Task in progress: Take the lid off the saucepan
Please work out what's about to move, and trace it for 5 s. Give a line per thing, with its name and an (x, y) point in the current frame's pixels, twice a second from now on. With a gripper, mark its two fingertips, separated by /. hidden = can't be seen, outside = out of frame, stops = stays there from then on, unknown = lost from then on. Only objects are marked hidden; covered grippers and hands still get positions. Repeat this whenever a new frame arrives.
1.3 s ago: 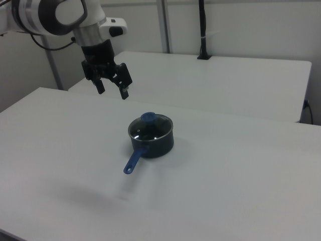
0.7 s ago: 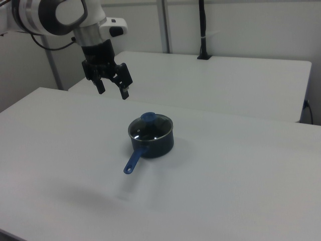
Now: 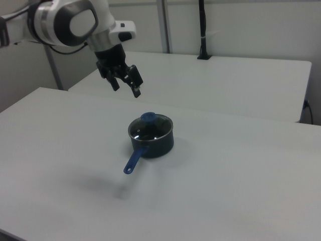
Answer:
glass lid with blue knob: (150, 127) (150, 127) (150, 127) (150, 127) (150, 126) (150, 122) (149, 119) (146, 136) (143, 156) (156, 177) (169, 198)
gripper: (138, 96)/(118, 90) (146, 101)/(132, 92) (150, 119)/(141, 109) (153, 122)/(145, 112) (154, 123)/(148, 116) (155, 123)/(150, 116) (154, 115)/(148, 108) (146, 115)/(136, 111) (155, 146)/(137, 145) (179, 189)/(157, 188) (186, 193)/(166, 191)

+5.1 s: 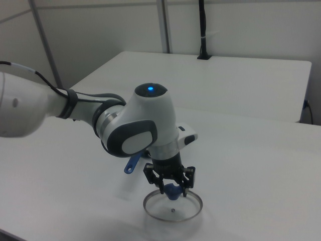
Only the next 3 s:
gripper: (185, 194)/(165, 192) (182, 195)/(163, 193) (185, 188)/(158, 182) (165, 131)/(144, 119) (128, 107)/(112, 96) (132, 98)/(111, 94) (132, 98)/(111, 94)

